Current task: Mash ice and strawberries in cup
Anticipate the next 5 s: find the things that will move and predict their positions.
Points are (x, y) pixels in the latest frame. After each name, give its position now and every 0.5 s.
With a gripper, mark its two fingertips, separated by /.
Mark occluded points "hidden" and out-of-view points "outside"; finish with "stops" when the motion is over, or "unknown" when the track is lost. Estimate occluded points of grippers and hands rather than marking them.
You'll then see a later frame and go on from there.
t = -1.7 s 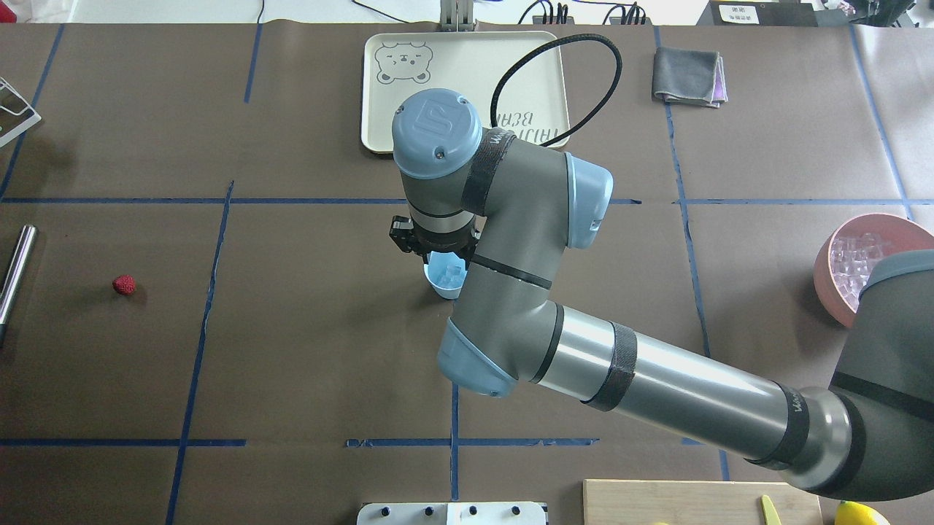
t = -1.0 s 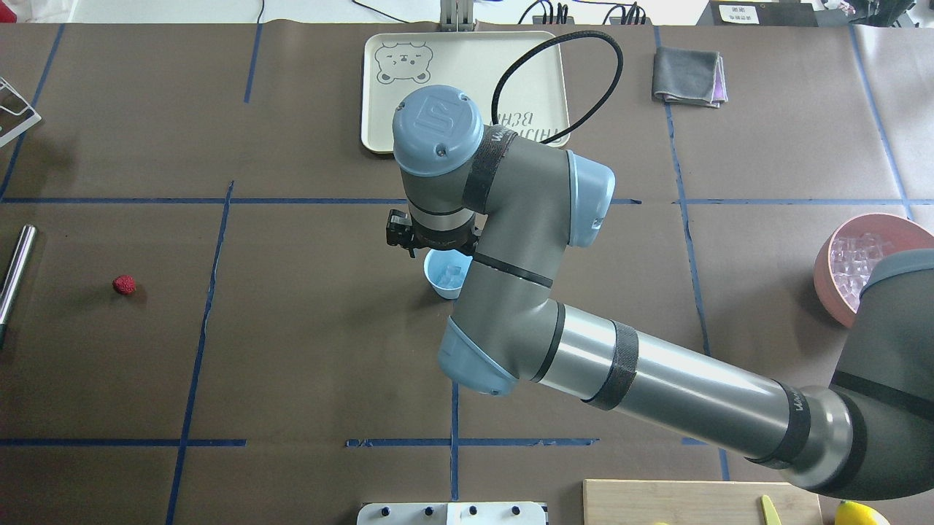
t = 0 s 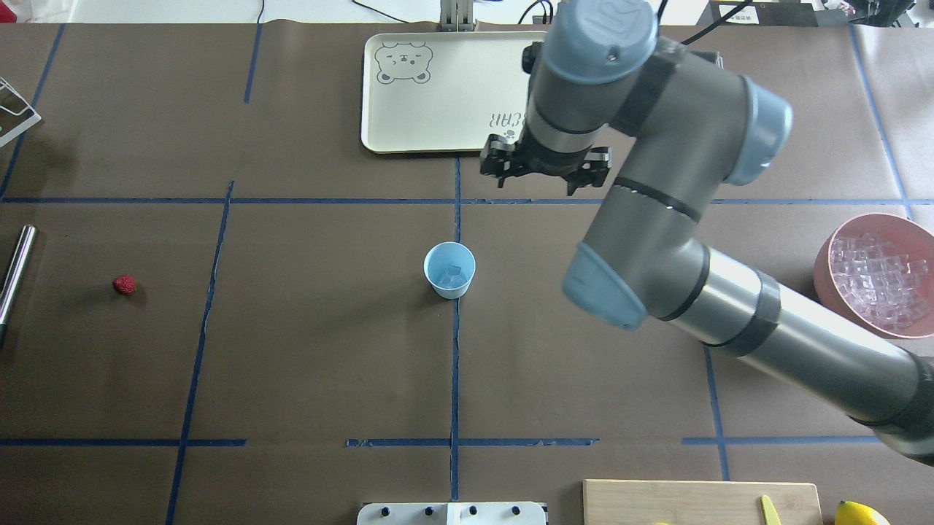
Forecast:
red strawberry: (126, 286) (126, 286) (126, 286) (126, 286) (126, 286) (126, 286) (132, 286) (165, 268) (271, 224) (375, 211) (426, 227)
robot's left gripper: outside (11, 232)/(67, 230) (68, 266)/(123, 264) (91, 273)/(144, 272) (99, 277)/(151, 277) (106, 280)/(148, 279) (122, 283)/(140, 283) (161, 262)/(181, 261) (262, 216)/(285, 212) (365, 208)/(386, 202) (417, 228)/(437, 221)
robot's right gripper: (497, 184)/(559, 191) (654, 151)/(717, 148) (797, 142)/(860, 133) (844, 143)/(907, 133) (847, 142)/(911, 133) (848, 141)/(911, 133) (853, 139)/(916, 132) outside outside outside outside

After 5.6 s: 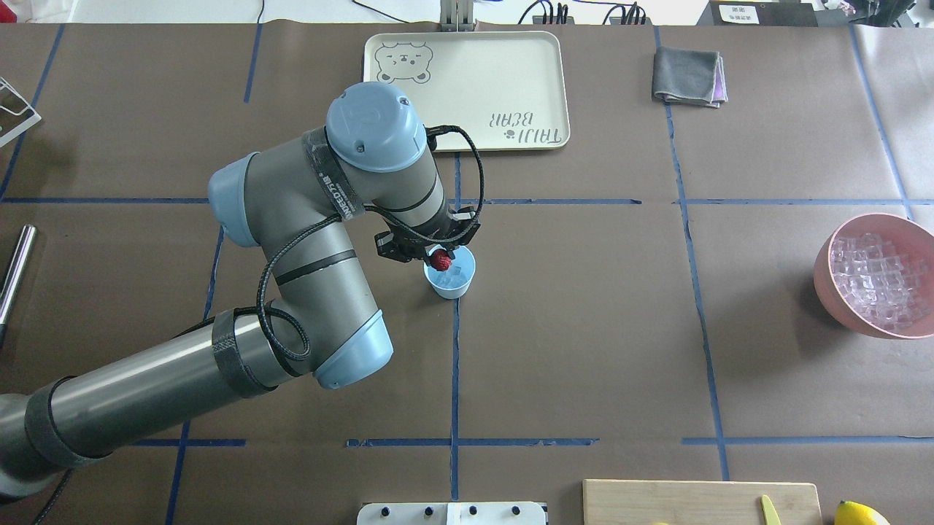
robot's left gripper: (431, 260)/(450, 254) (435, 261)/(455, 256) (439, 260)/(458, 254) (440, 257)/(463, 251) (421, 259)/(478, 244) (401, 242)/(459, 228) (318, 220)/(380, 213) (172, 206)/(237, 210) outside/(64, 199) outside/(8, 215) outside/(13, 223)

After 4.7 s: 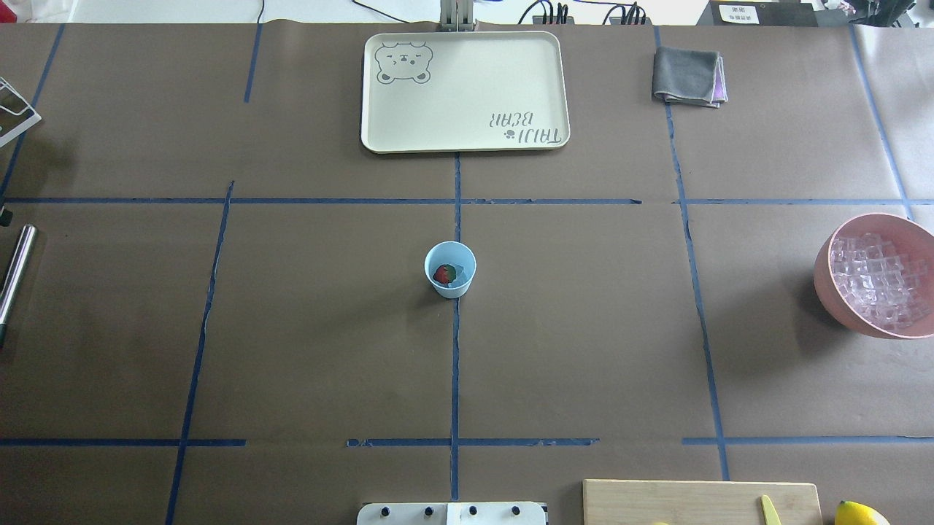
steel muddler with black tip: (13, 283) (13, 283) (13, 283) (13, 283) (13, 283) (15, 284) (48, 266) (120, 223) (193, 179) (257, 158) (322, 168)
robot's left gripper: outside/(8, 220) outside/(26, 231) outside/(48, 244) outside/(46, 252) outside/(49, 250) (13, 252)/(44, 251) (35, 242)/(51, 242) (86, 183)/(101, 184) (178, 125)/(194, 131) (268, 108)/(285, 115) (297, 109)/(313, 120)

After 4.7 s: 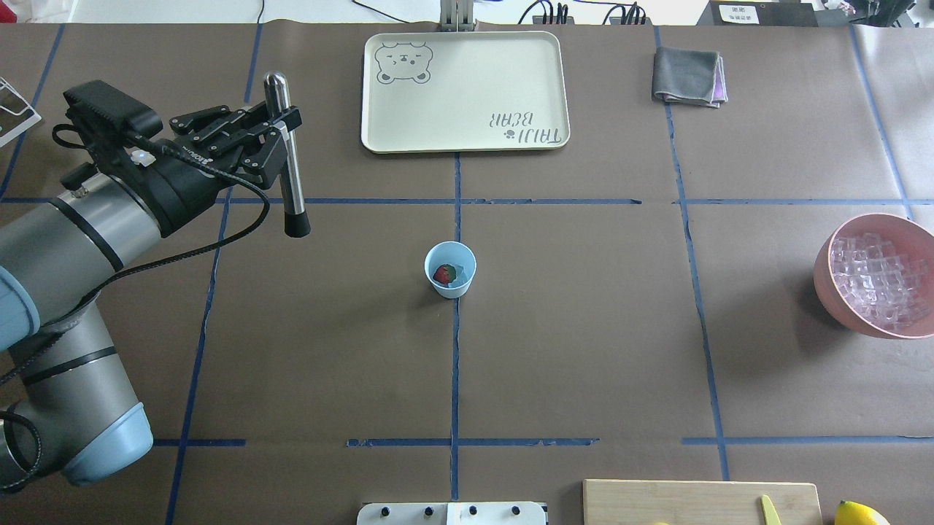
steel muddler with black tip: (286, 155) (356, 179) (396, 189) (432, 196) (445, 210) (451, 224) (449, 228) (452, 219) (456, 210) (458, 198) (386, 147)
robot's left gripper: (281, 105)/(298, 113) (342, 129)/(360, 140) (393, 147)/(412, 158) (431, 156)/(449, 166) (442, 172)/(459, 182) (448, 185)/(465, 195) (445, 192)/(462, 201) (444, 203)/(460, 212) (452, 190)/(468, 200) (460, 151)/(479, 161) (410, 74)/(429, 82)

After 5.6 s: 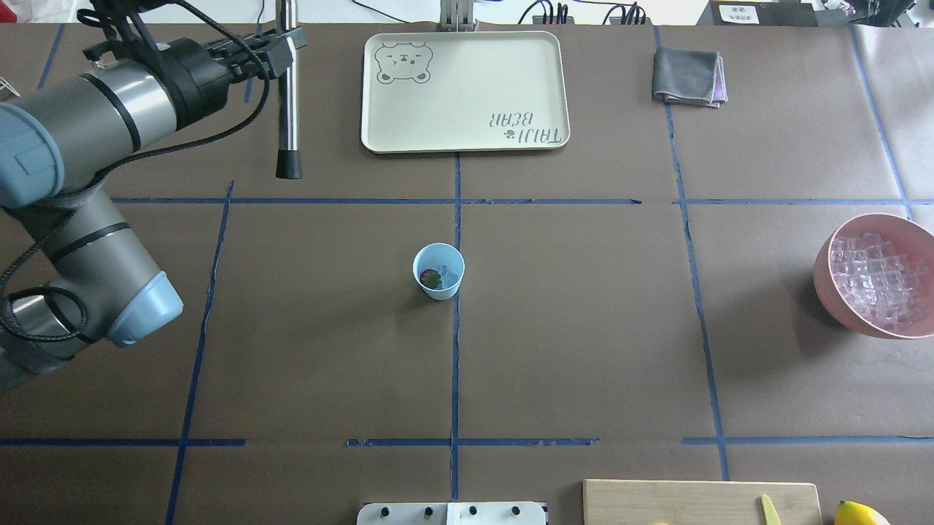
steel muddler with black tip: (287, 85) (186, 146) (84, 207) (4, 253) (1, 243) (2, 250) (5, 272) (6, 281) stops
robot's left gripper: (289, 37)/(304, 37) (174, 106)/(189, 104) (56, 180)/(72, 179) (4, 232)/(21, 233) outside/(8, 249) outside/(13, 244) outside/(13, 242) outside/(23, 242) outside outside outside

